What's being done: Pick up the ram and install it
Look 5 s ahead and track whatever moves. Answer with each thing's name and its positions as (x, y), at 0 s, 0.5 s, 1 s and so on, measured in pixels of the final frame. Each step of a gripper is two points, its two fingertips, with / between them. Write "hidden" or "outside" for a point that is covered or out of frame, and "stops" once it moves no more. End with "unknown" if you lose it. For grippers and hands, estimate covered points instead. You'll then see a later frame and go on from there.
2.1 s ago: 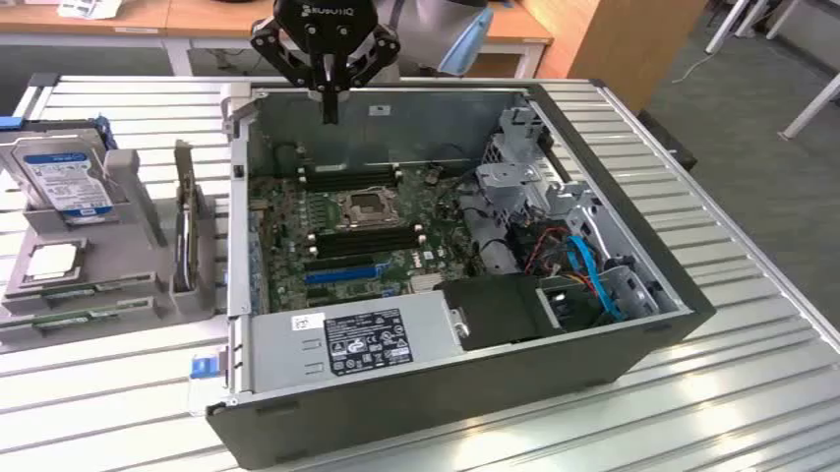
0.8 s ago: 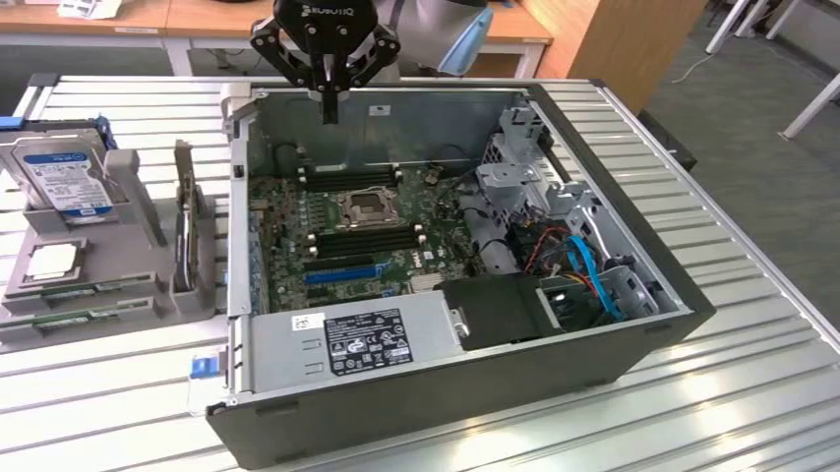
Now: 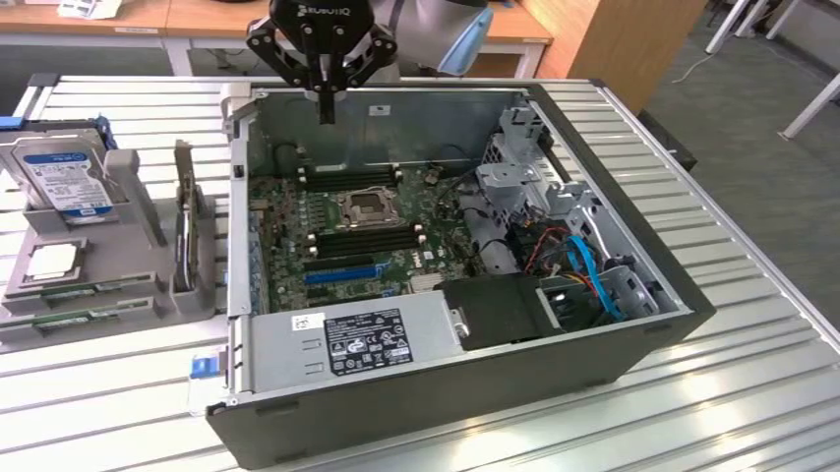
black two-finger gripper: (324, 122)/(331, 122) (316, 123)/(324, 123) (311, 123)/(319, 123) (305, 123)/(312, 123) (298, 123)/(305, 123) (289, 124)/(297, 124) (280, 125)/(288, 125) (271, 125)/(279, 125) (262, 126)/(270, 126) (253, 126)/(261, 126) (243, 127)/(251, 127)

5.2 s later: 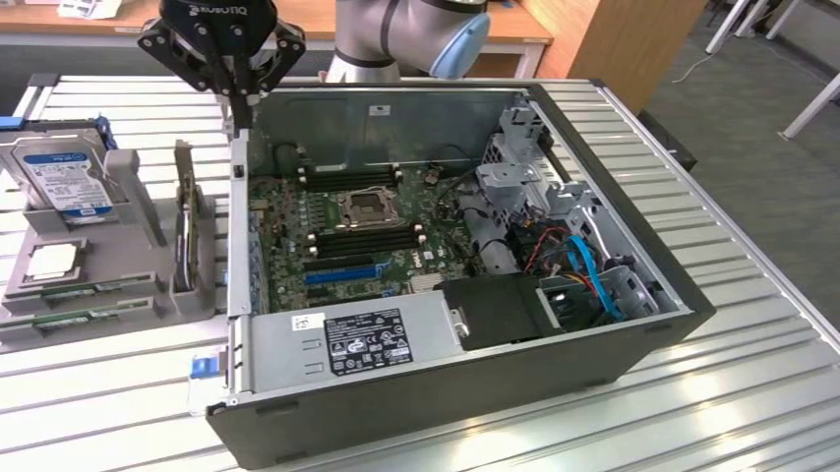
black two-finger gripper: (239, 127)/(247, 127) (233, 128)/(241, 128) (226, 128)/(234, 128) (219, 128)/(227, 128) (210, 129)/(218, 129) (201, 130)/(209, 130) (190, 131)/(198, 131) (182, 132)/(190, 132) (173, 132)/(180, 132) (161, 134)/(169, 134) (149, 135)/(157, 135)

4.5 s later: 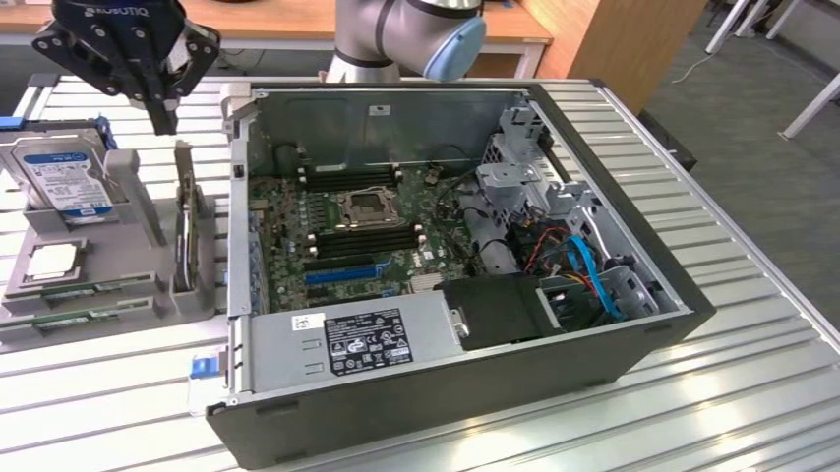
black two-finger gripper: (161, 134)/(169, 134) (149, 135)/(157, 135) (136, 136)/(144, 136) (123, 137)/(131, 137) (111, 138)/(119, 138) (101, 138)/(109, 138) (89, 139)/(97, 139) (75, 140)/(83, 140) (62, 142)/(70, 142) (51, 143)/(59, 143) (38, 144)/(46, 144)

